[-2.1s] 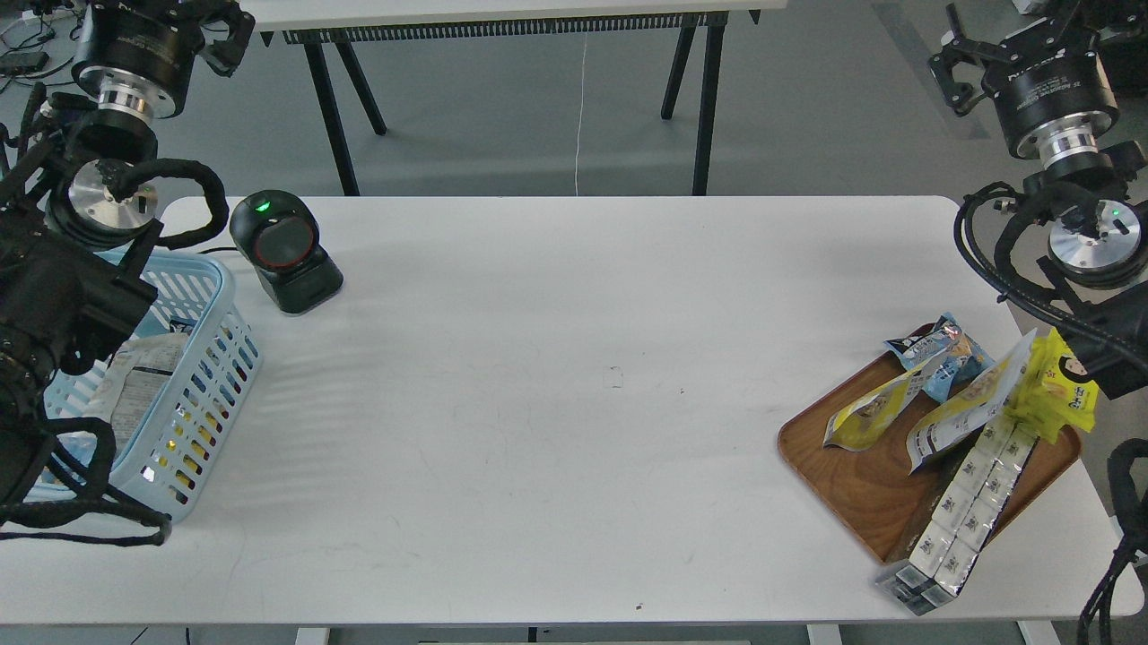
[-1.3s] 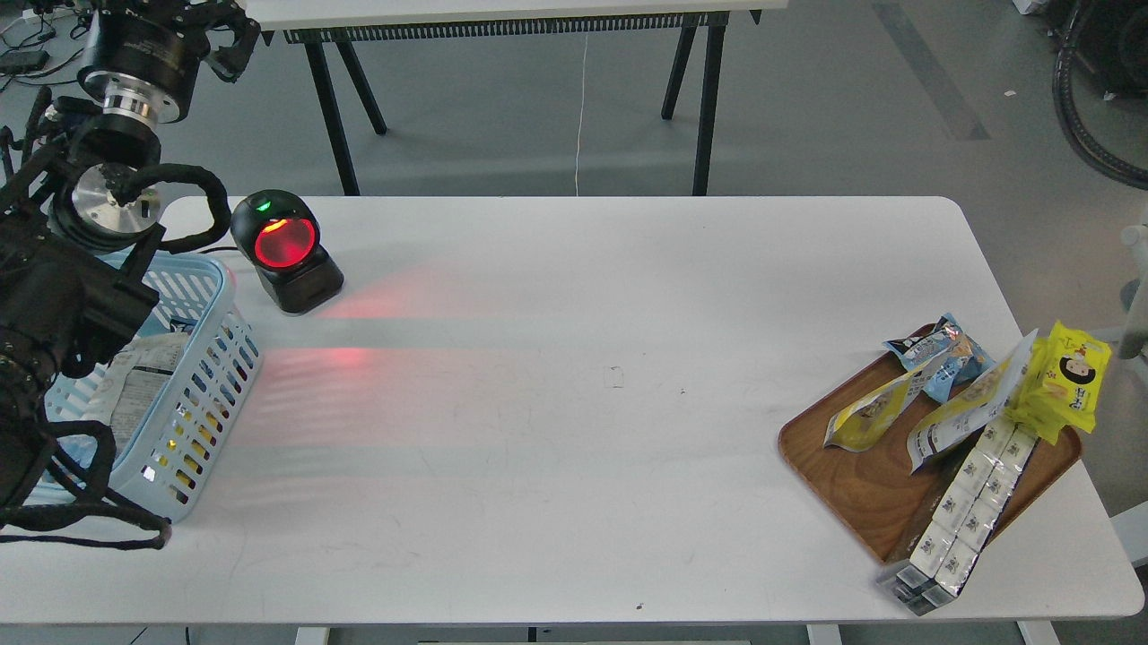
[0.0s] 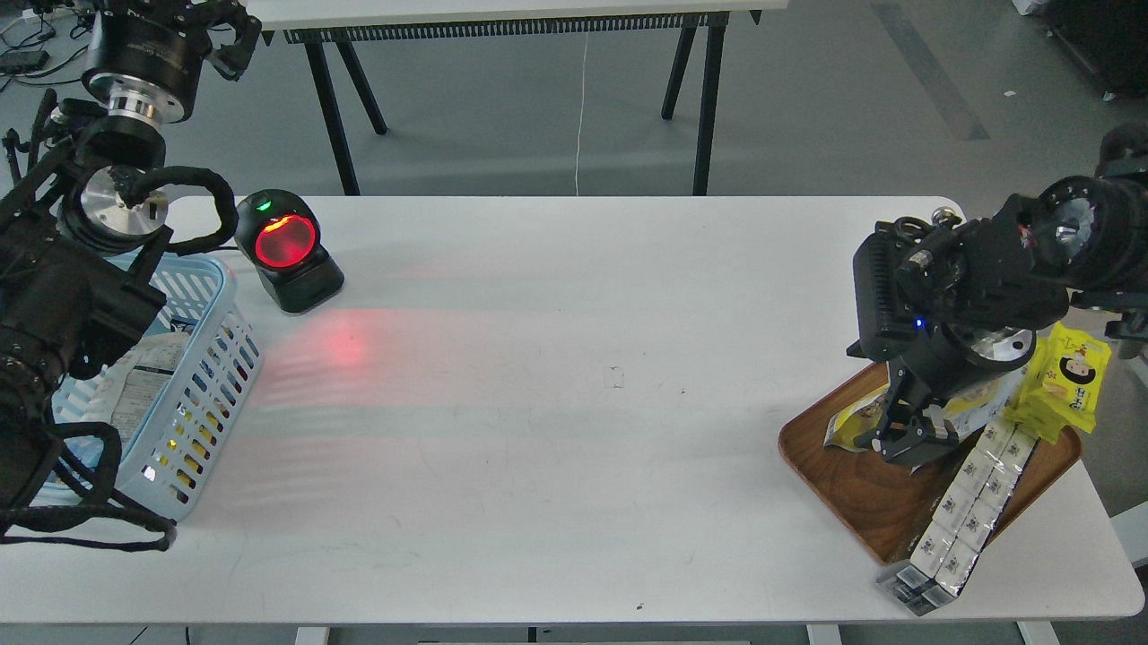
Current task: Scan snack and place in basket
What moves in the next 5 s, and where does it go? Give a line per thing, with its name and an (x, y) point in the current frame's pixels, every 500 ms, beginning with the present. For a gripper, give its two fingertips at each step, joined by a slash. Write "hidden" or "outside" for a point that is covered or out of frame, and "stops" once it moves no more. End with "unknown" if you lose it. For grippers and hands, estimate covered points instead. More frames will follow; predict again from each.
yellow and white snack pouch: (881, 405) (880, 405) (864, 394) (794, 331) (635, 298) (532, 326) (541, 319) (565, 333) stops
robot's right gripper: (854, 429)/(849, 347) (912, 407)/(911, 352) (893, 368)/(893, 368) (837, 309)/(837, 309) (678, 275)/(678, 275) (554, 302)/(554, 302) (568, 292)/(569, 290) (568, 309)/(569, 294) (509, 307)/(521, 224) (601, 89)/(654, 61) outside

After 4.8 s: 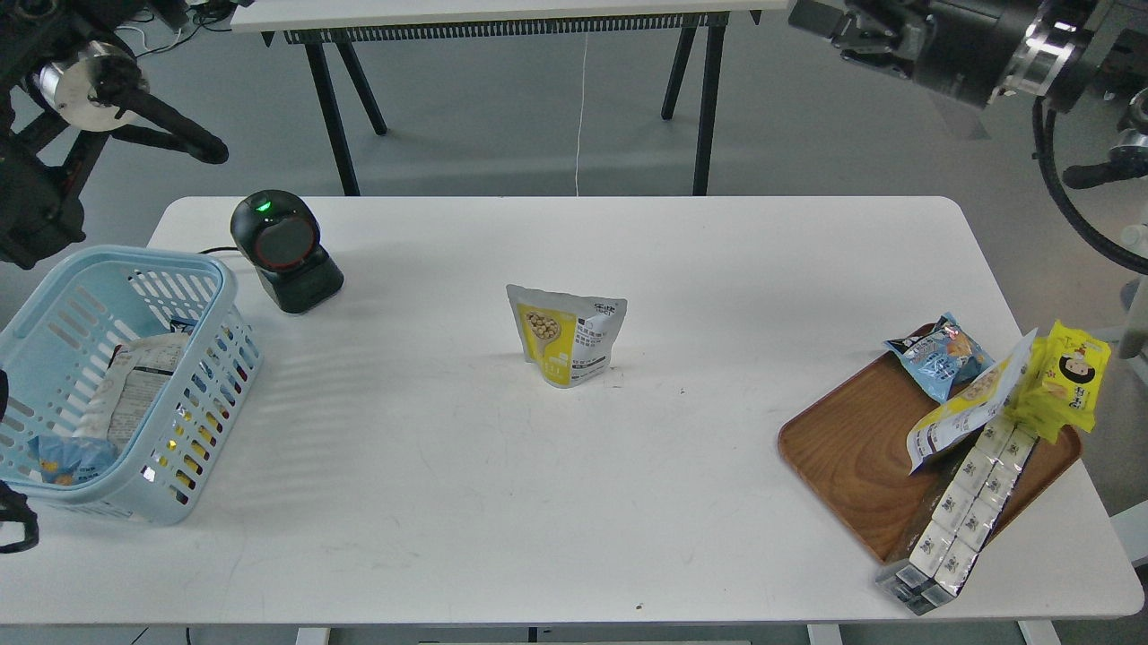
yellow and white snack pouch: (567, 333) (567, 333) (567, 333) (567, 333) (567, 333) (571, 330) (575, 333) (502, 280) (379, 266) (349, 270) (353, 240)
robot's left gripper: outside (588, 23)/(532, 11) (611, 285)/(579, 212) (585, 302)/(557, 248) (581, 312)/(561, 276) (567, 307)/(560, 295) (573, 306)/(573, 306) (528, 244)/(528, 244) (345, 236)/(345, 236) stops
robot's right gripper: outside outside outside/(987, 34) (1059, 41)/(963, 95) (1064, 32)/(966, 87) (1073, 21)/(973, 78) (1100, 2)/(995, 61) outside/(1019, 38) stops

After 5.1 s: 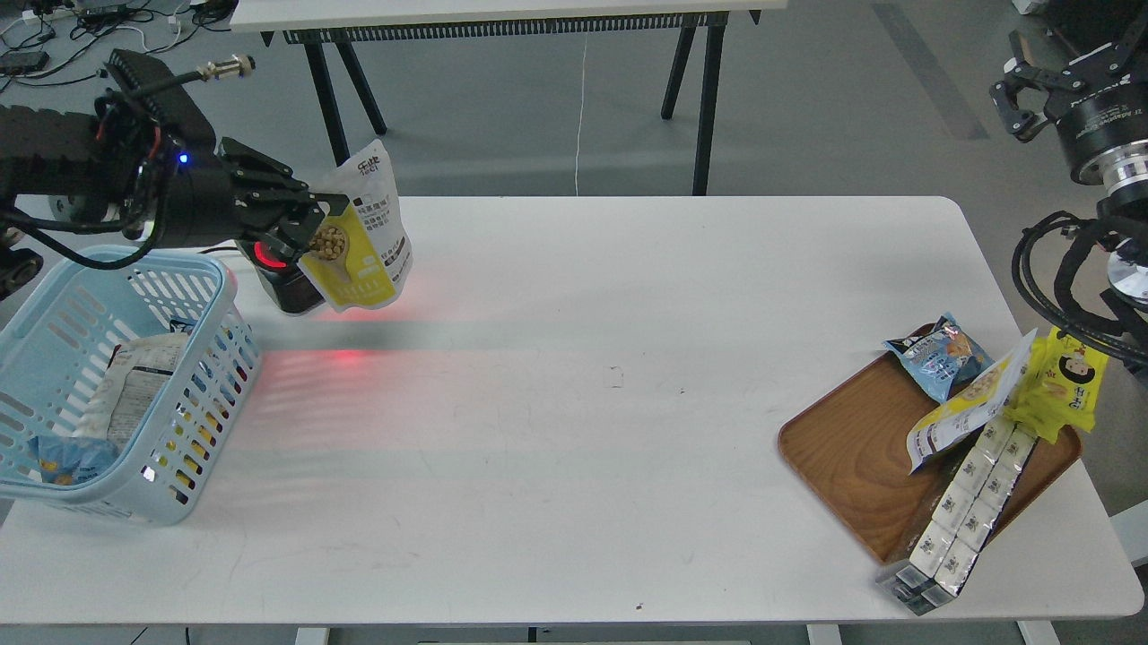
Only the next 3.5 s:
yellow and white snack pouch: (353, 231) (205, 185) (85, 243) (90, 286) (110, 307) (126, 322) stops
robot's left gripper: (339, 213)/(339, 213) (181, 149)/(181, 149) (44, 208)/(44, 208) (66, 257)/(57, 250) (124, 204)/(50, 184) outside outside outside/(243, 4)
robot's right gripper: outside/(1023, 30) outside/(1022, 33) outside/(1020, 39) outside/(1021, 38) outside/(1028, 33) outside/(1043, 6) outside outside/(1004, 4)

